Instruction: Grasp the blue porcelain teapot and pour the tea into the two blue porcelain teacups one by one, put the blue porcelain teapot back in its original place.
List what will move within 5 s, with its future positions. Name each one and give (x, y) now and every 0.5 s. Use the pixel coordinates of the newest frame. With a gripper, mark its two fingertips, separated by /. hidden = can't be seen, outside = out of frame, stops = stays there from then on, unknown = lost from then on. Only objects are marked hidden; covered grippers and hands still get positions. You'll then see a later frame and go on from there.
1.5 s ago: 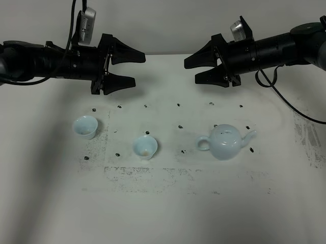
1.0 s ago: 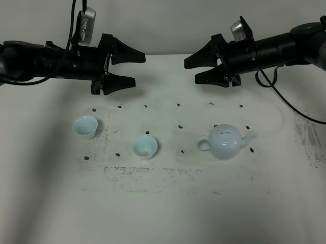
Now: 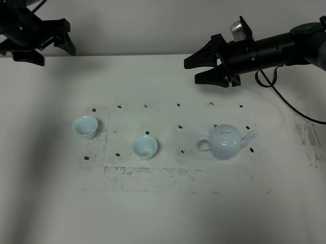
left gripper: (74, 52)/(43, 63) (37, 66)/(22, 74) (1, 79)/(0, 86) outside outside outside outside outside outside outside outside
right gripper: (185, 64)/(196, 79) (185, 64)/(196, 79) (185, 64)/(196, 79) (185, 64)/(196, 79) (185, 64)/(196, 79) (186, 64)/(198, 78) (191, 66)/(208, 72) (206, 63)/(229, 63) (212, 107)/(237, 104) (167, 112)/(192, 109) (162, 121)/(186, 121)

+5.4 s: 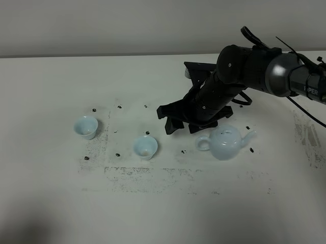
right gripper: (169, 132)/(192, 131) (173, 142)/(197, 140) (178, 154)/(201, 150) (183, 164)/(206, 159) (188, 172)/(210, 165) (192, 173)/(214, 164) (197, 173)/(218, 164) (217, 149)/(242, 141) (236, 125)/(266, 118) (262, 114)/(296, 109) (233, 138)/(263, 138)

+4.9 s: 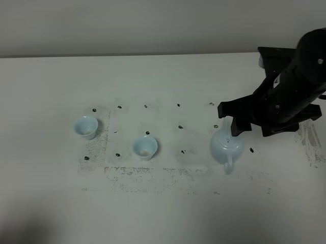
pale blue porcelain teapot: (227, 145) (227, 145) (227, 145) (227, 145) (228, 144) (228, 143) (227, 144) (227, 143) (227, 144) (225, 141) (223, 132)
right gripper: (234, 134)/(265, 134) (224, 155)/(252, 155) (216, 161)/(244, 162) (215, 165)/(242, 165) (216, 168)/(241, 168) (219, 170)/(239, 170) (226, 170)/(235, 170) (227, 169)/(234, 169) (234, 161)/(241, 160) (232, 151)/(239, 150) (229, 141)/(236, 140)

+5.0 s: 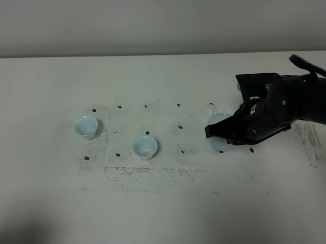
pale blue porcelain teapot: (223, 131) (225, 118) (225, 109) (224, 100) (224, 90) (220, 90) (215, 89) (199, 88) (175, 86) (149, 87) (123, 96)
right gripper: (229, 140)/(236, 139) (233, 123)/(240, 122) (232, 116)/(239, 114) (231, 108)/(237, 106) (230, 101)/(236, 98) (227, 100)/(232, 98) (222, 100)/(227, 97) (209, 100)/(214, 96) (189, 98)/(193, 94) (164, 95)/(167, 92) (141, 100)/(143, 97)

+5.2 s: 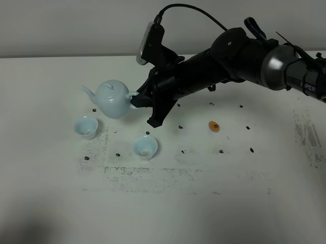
pale blue porcelain teapot: (113, 99) (114, 104) (115, 108) (112, 110) (112, 105) (112, 104) (110, 108) (113, 110) (114, 106) (109, 107) (112, 105)
right gripper: (131, 102)/(133, 99) (132, 105)/(134, 101) (132, 108)/(134, 103) (129, 108)/(130, 104) (129, 103)/(131, 99) (128, 101)/(130, 97) (125, 104)/(127, 99) (128, 106)/(130, 101) (129, 102)/(130, 97) (124, 101)/(125, 96) (127, 98)/(128, 94)

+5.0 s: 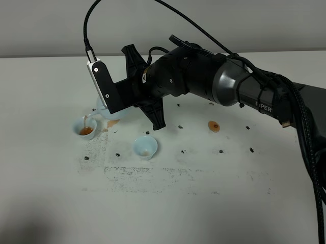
pale blue porcelain teapot: (112, 105) (112, 104) (112, 104) (112, 104) (112, 104) (111, 105) (109, 106) (106, 107) (106, 101) (113, 95) (119, 98)
right gripper: (127, 98)/(128, 94) (127, 98)/(128, 93) (127, 98)/(128, 93) (127, 98)/(128, 93) (127, 98)/(128, 93) (125, 98)/(127, 94) (124, 98)/(125, 94) (120, 103)/(122, 98) (122, 100)/(124, 96) (130, 96)/(132, 92) (135, 99)/(137, 95)

